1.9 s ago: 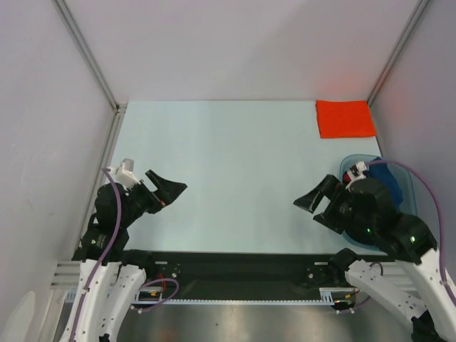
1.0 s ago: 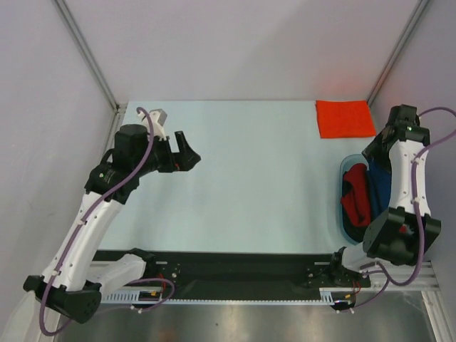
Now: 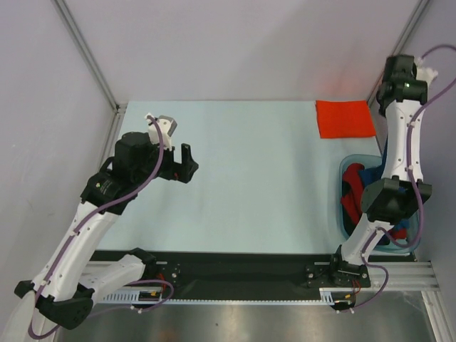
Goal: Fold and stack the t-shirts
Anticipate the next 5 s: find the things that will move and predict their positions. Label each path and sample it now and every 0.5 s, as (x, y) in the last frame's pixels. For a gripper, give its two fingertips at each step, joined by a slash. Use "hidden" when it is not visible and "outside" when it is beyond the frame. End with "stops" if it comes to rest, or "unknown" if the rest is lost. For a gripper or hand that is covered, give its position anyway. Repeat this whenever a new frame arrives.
blue t-shirt: (387, 178) (291, 93) (215, 196) (215, 196) (215, 196) (215, 196) (219, 193) (240, 185) (280, 185) (245, 185) (226, 190)
robot's left gripper: (172, 157)/(197, 164) (159, 151)/(186, 156) (138, 171)/(162, 170) (171, 221)/(192, 212) (174, 229)/(195, 221) (201, 231)/(222, 237) (217, 237)/(220, 238) (242, 203)/(242, 203) (251, 155)/(251, 155) (169, 133)/(174, 133) (178, 162)/(197, 160)
robot's right gripper: (398, 121)/(398, 121) (298, 34)/(298, 34) (263, 126)/(289, 127) (247, 246)/(268, 238) (244, 247)/(265, 241) (263, 239)/(281, 240) (259, 236)/(265, 237) (281, 177)/(281, 177) (358, 134)/(358, 134) (239, 75)/(239, 75) (247, 146)/(263, 150)

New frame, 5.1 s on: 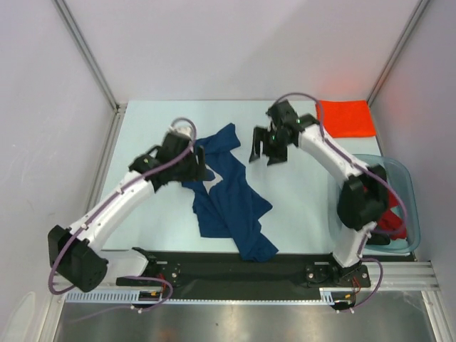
blue t-shirt: (223, 191) (223, 191) (223, 191) (231, 177) (232, 175) (232, 175) (232, 175) (219, 177) (211, 181) (210, 181) (216, 184)
robot's left gripper: (186, 174)/(205, 173) (198, 215)/(215, 213) (193, 220)/(209, 217) (193, 206)/(210, 206) (221, 191)/(238, 194) (248, 177)/(267, 181) (248, 189)/(256, 191) (220, 173)/(220, 173) (201, 197)/(201, 197) (195, 200)/(195, 200) (203, 203)/(217, 206)
robot's right gripper: (250, 162)/(266, 164) (251, 248)/(263, 245) (252, 238)/(252, 238) (285, 157)/(297, 163) (287, 176)/(301, 181) (299, 191)/(313, 196) (300, 196)/(313, 201) (293, 192)/(303, 198) (250, 204)/(264, 207) (233, 213)/(247, 213) (268, 195)/(268, 195)

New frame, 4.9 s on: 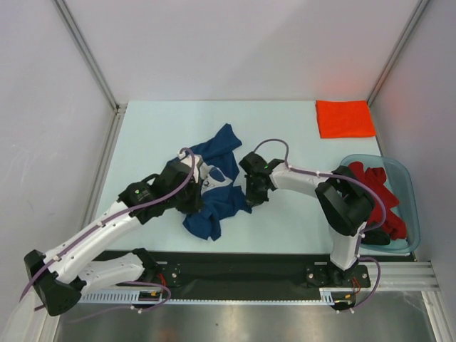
blue t-shirt: (211, 182) (229, 189) (229, 190) (229, 190) (234, 188) (233, 192) stops
robot's left gripper: (203, 204)/(203, 204) (209, 191)/(227, 196) (207, 227)/(223, 230) (215, 226)/(215, 226) (202, 191)/(202, 191) (169, 161)/(169, 161) (199, 214)/(211, 216) (212, 221)/(220, 222) (215, 217)/(221, 218) (216, 216)/(217, 217) (207, 202)/(207, 202)
robot's right gripper: (251, 205)/(251, 205) (281, 144)/(293, 147) (267, 206)/(283, 205) (264, 223)/(280, 224) (257, 222)/(271, 224) (253, 221)/(268, 223) (259, 224)/(274, 227) (263, 227)/(278, 230) (264, 229)/(280, 233) (264, 229)/(280, 233) (261, 231)/(276, 234)

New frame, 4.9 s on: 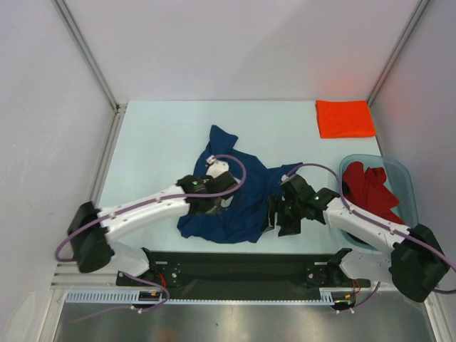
blue t-shirt: (233, 193) (233, 193) (233, 193) (233, 193) (233, 193) (233, 193) (233, 192) (228, 183) (205, 179) (211, 199) (215, 205)
robot's left gripper: (209, 206)/(209, 206) (202, 208)/(202, 208) (208, 217)/(209, 218) (206, 215)/(215, 219) (209, 218)/(216, 222) (208, 221)/(208, 221) (203, 202)/(203, 202) (167, 165)/(167, 165) (133, 118)/(133, 118) (159, 141)/(159, 141) (166, 160)/(166, 160)
robot's right gripper: (262, 231)/(278, 234) (254, 232)/(269, 235) (254, 231)/(269, 234) (255, 231)/(269, 235) (255, 231)/(270, 235) (255, 231)/(270, 235) (254, 234)/(268, 237) (256, 232)/(256, 232) (266, 220)/(266, 220) (242, 221)/(254, 220) (270, 247)/(275, 247)

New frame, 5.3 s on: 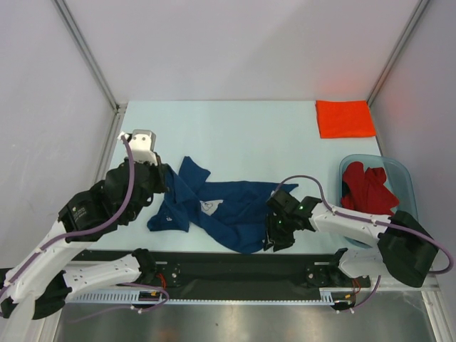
blue t-shirt: (216, 207) (216, 207) (216, 207) (208, 200) (210, 195) (222, 194) (234, 193) (220, 144) (205, 130) (221, 178) (234, 200)
robot's left gripper: (166, 164)/(166, 164) (167, 166)/(167, 166) (166, 167)/(166, 167) (152, 165)/(152, 165) (52, 116)/(52, 116) outside (184, 96)/(184, 96) (151, 54)/(151, 54) (19, 70)/(19, 70) outside (188, 120)/(188, 120)
robot's right gripper: (265, 249)/(273, 249) (260, 242)/(267, 243) (257, 245)/(262, 246) (270, 232)/(270, 232) (300, 183)/(300, 183) (334, 163)/(334, 163) (288, 121)/(288, 121) (294, 83)/(294, 83) (338, 59)/(338, 59) (347, 61)/(347, 61) (275, 130)/(275, 130)

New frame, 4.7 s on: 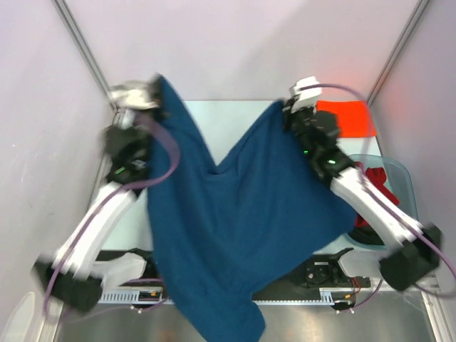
blue t-shirt: (237, 207) (232, 194) (233, 177) (234, 166) (234, 163) (235, 165) (237, 169) (239, 175) stops
robot's left gripper: (159, 76)/(159, 76) (179, 118)/(179, 118) (173, 94)/(173, 94) (166, 92)/(166, 92) (170, 96)/(170, 96) (174, 103)/(174, 103) (182, 130)/(182, 130) (178, 142)/(178, 142) (183, 162)/(183, 162) (179, 165)/(183, 164) (163, 163)/(171, 159)
robot's right gripper: (283, 101)/(283, 101) (277, 118)/(277, 118) (286, 97)/(286, 97) (292, 94)/(292, 94) (289, 97)/(289, 97) (290, 109)/(290, 109) (299, 107)/(299, 107) (304, 120)/(304, 120) (304, 132)/(304, 132) (307, 130)/(311, 131) (296, 134)/(305, 137)

